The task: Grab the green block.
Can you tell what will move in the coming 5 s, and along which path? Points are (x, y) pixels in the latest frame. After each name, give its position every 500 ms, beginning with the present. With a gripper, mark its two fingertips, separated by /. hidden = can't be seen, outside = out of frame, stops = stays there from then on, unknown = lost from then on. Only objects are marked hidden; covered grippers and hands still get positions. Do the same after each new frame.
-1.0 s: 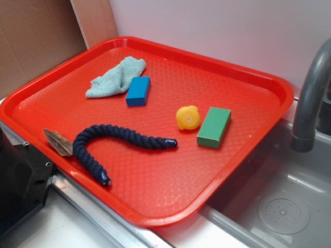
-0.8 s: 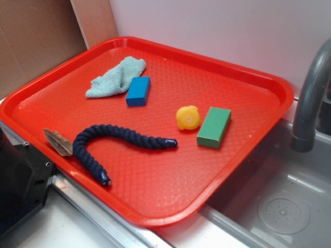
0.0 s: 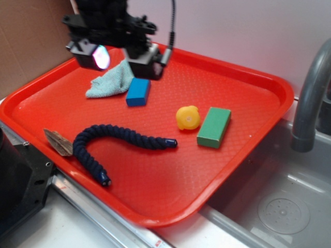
green block: (214, 127) (214, 127) (214, 127) (214, 127) (214, 127) (225, 126) (228, 124) (205, 123) (185, 115) stops
yellow rubber duck: (188, 118) (188, 118) (188, 118) (185, 120) (181, 122) (183, 125) (185, 126) (180, 125) (164, 121) stops
robot's right gripper: (104, 66)/(146, 70) (145, 72)/(185, 76) (163, 79)/(204, 82) (213, 104)/(255, 107) (184, 106)/(225, 111) (191, 115)/(232, 119) (206, 112)/(248, 117) (162, 104)/(200, 110) (159, 92)/(197, 96) (153, 93)/(196, 83) (164, 109)/(204, 101)

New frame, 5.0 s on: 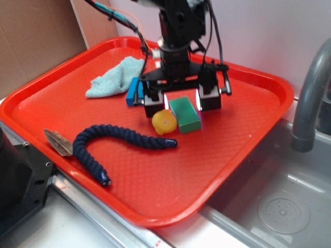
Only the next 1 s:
green block: (185, 115) (176, 101) (131, 51)
yellow rubber duck: (164, 121) (155, 125) (144, 126)
robot's right gripper: (164, 109)/(204, 101) (178, 117)/(208, 113) (140, 52)/(166, 44)

